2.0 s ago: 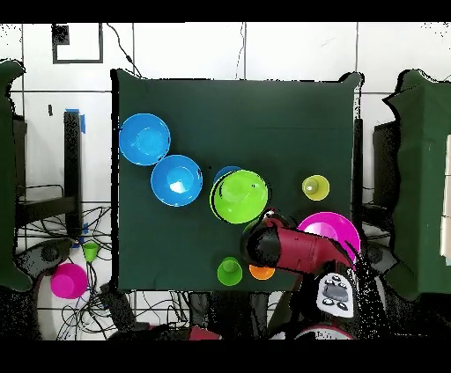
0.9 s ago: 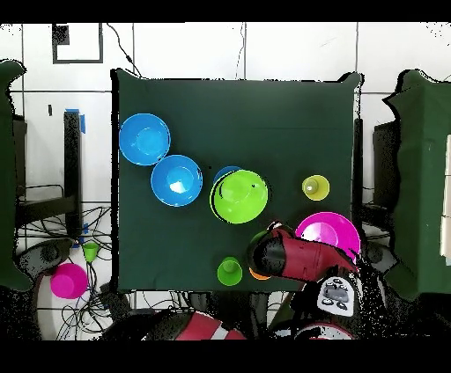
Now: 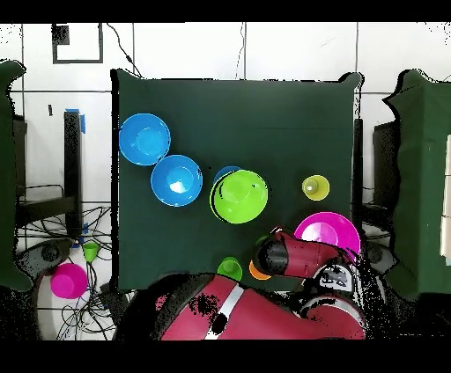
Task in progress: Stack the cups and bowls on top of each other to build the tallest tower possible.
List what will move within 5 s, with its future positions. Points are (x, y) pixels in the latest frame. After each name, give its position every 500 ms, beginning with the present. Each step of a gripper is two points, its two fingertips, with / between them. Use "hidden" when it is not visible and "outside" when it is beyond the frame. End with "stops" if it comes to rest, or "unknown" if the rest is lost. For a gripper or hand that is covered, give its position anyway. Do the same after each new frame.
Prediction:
large pink bowl: (327, 243) (327, 243) (331, 246) (334, 247) (331, 253) (319, 260) (314, 245) (320, 216) (317, 197) (311, 173) (304, 147)
gripper: (289, 233)/(299, 241) (292, 234)/(298, 238) (300, 233)/(300, 233) (308, 227)/(308, 227) (310, 227)/(310, 227) (300, 232)/(300, 232) (291, 216)/(291, 216) (295, 190)/(295, 190) (295, 168)/(295, 168) (288, 145)/(288, 145) (269, 127)/(269, 127)

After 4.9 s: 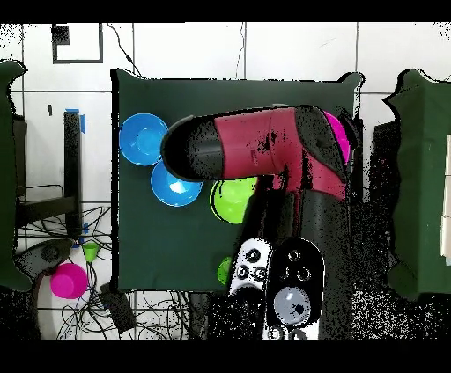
large pink bowl: (306, 148) (298, 142) (292, 143) (280, 151) (272, 153) (256, 155) (249, 158) (251, 161) (256, 168) (253, 178) (250, 184)
gripper: (273, 130)/(273, 130) (254, 122)/(254, 122) (250, 125)/(250, 125) (243, 135)/(243, 135) (237, 138)/(237, 138) (222, 138)/(222, 138) (215, 142)/(215, 142) (217, 143)/(217, 143) (223, 149)/(223, 149) (222, 159)/(222, 159) (217, 165)/(217, 165)

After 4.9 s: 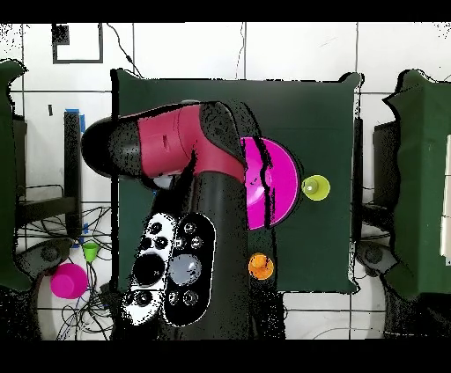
large pink bowl: (249, 183) (252, 189) (253, 192) (252, 189) (249, 185) (248, 185) (247, 186) (245, 184) (243, 181) (242, 183) (242, 185)
gripper: (217, 164)/(217, 164) (219, 170)/(219, 170) (221, 173)/(221, 173) (220, 169)/(220, 169) (218, 165)/(218, 165) (217, 165)/(217, 165) (217, 166)/(217, 166) (216, 164)/(216, 164) (213, 161)/(213, 161) (212, 164)/(212, 164) (212, 165)/(212, 165)

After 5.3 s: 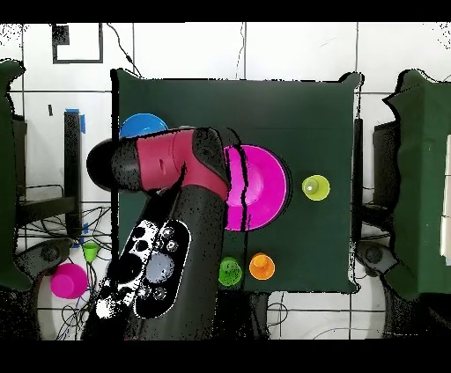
large pink bowl: (243, 188) (243, 196) (242, 206) (241, 208) (243, 206) (244, 205) (242, 206) (239, 206) (237, 207) (236, 204) (236, 200)
gripper: (213, 167)/(213, 167) (215, 175)/(215, 175) (213, 185)/(213, 185) (211, 185)/(211, 185) (215, 181)/(215, 181) (217, 182)/(217, 182) (214, 183)/(214, 183) (212, 184)/(212, 184) (210, 185)/(210, 185) (211, 179)/(211, 179) (211, 174)/(211, 174)

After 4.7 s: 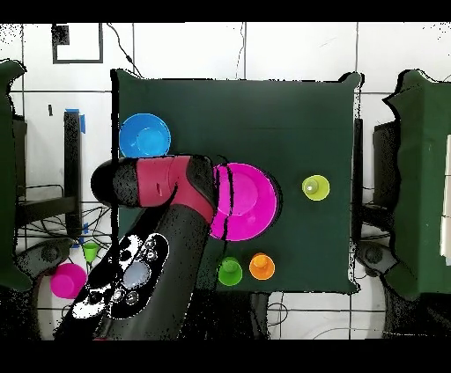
gripper: (211, 177)/(211, 177) (211, 173)/(211, 173) (212, 177)/(212, 177) (206, 173)/(218, 180) (206, 172)/(218, 180) (205, 168)/(217, 175) (203, 161)/(217, 169) (214, 149)/(228, 159) (255, 139)/(269, 150) (298, 128)/(313, 140) (309, 116)/(324, 127)

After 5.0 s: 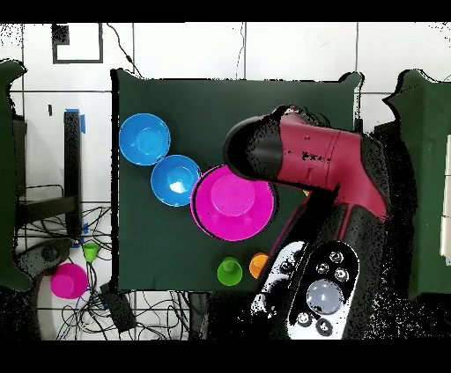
gripper: (309, 116)/(324, 127) (300, 124)/(314, 134) (295, 136)/(307, 147) (292, 146)/(303, 157) (290, 144)/(301, 153) (293, 139)/(304, 149) (295, 142)/(306, 151) (290, 149)/(301, 158) (288, 153)/(299, 161) (290, 154)/(301, 162) (296, 157)/(307, 166)

